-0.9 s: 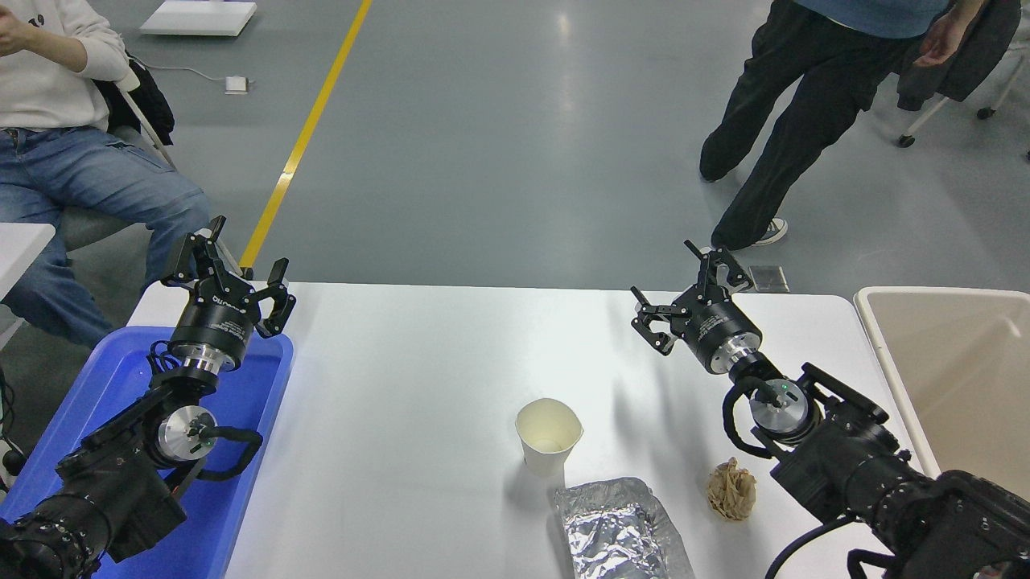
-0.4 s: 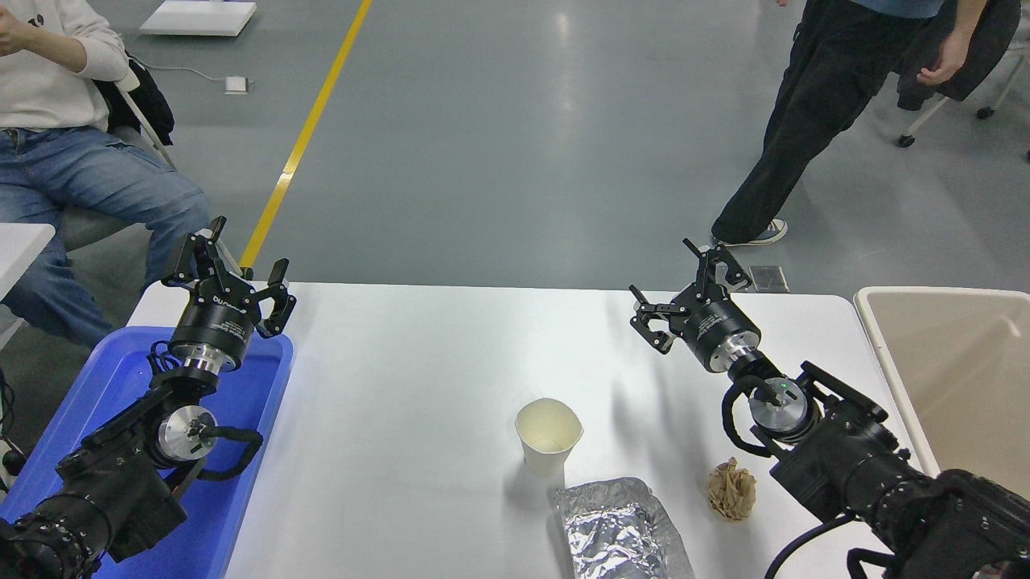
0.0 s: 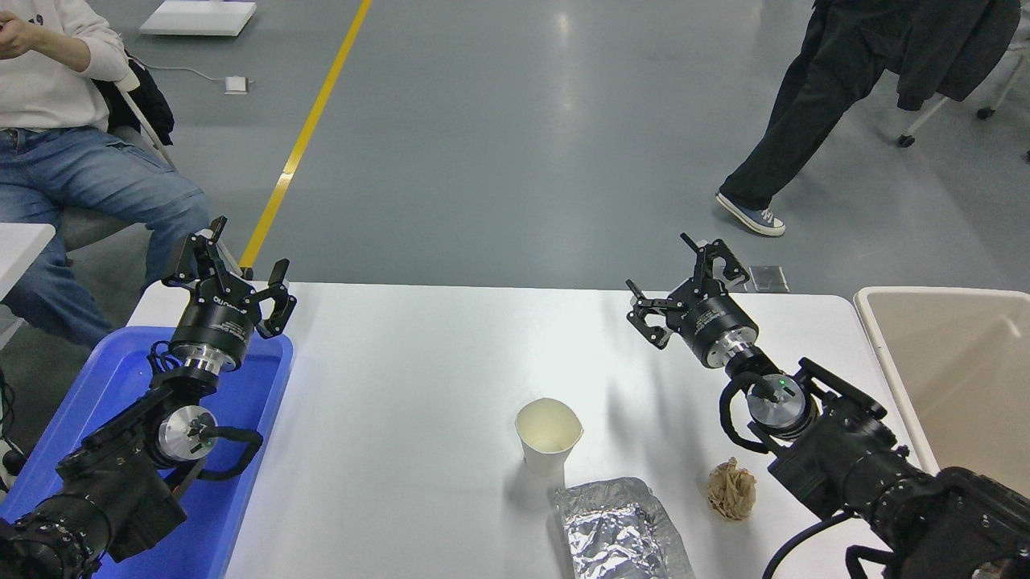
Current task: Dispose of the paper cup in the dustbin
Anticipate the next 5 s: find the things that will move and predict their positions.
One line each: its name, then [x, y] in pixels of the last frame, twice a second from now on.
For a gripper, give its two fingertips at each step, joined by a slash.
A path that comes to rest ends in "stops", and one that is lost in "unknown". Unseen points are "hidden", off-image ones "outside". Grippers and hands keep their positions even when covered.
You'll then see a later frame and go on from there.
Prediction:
white paper cup: [549, 436] [549, 436] [549, 436] [549, 436] [549, 436] [549, 436] [549, 436] [548, 436] [542, 435] [526, 432] [529, 392]
robot's right gripper: [684, 233]/[633, 275] [654, 173]/[607, 229] [630, 195]/[620, 262] [597, 286]/[630, 326] [548, 339]/[594, 357] [551, 384]/[599, 395] [551, 410]/[596, 422] [552, 439]/[591, 449] [543, 434]/[564, 439] [543, 428]/[543, 428] [534, 402]/[534, 402]

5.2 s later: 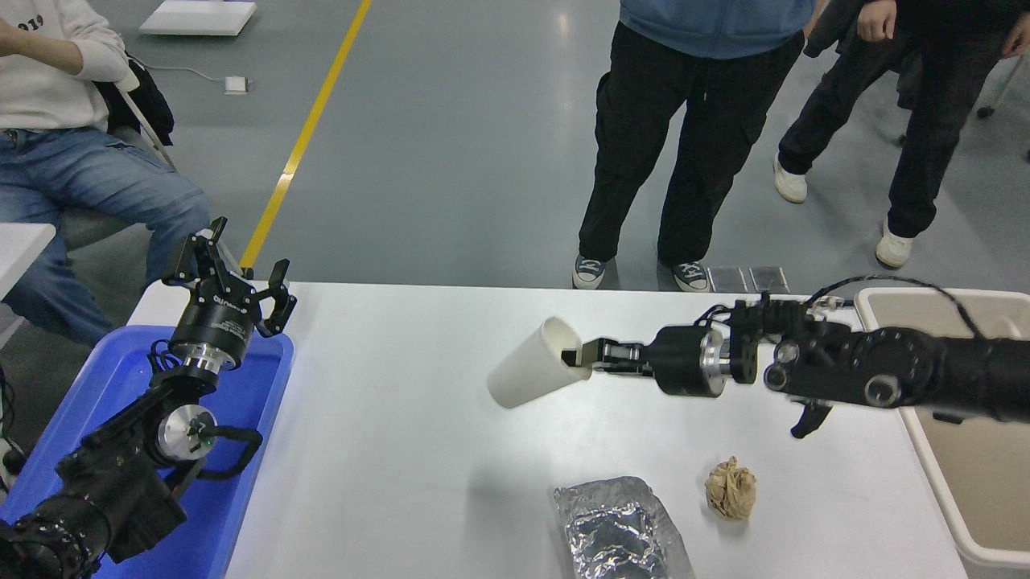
white paper cup: [539, 363] [633, 258] [829, 161] [1021, 271] hidden hidden [988, 447] hidden hidden hidden hidden
robot's right gripper: [558, 359]/[558, 359] [662, 243]/[662, 243] [854, 162]/[854, 162] outside outside outside outside/[1019, 437] outside/[1028, 428] [990, 238]/[921, 283] [813, 131]/[762, 192] [714, 178]/[667, 231]

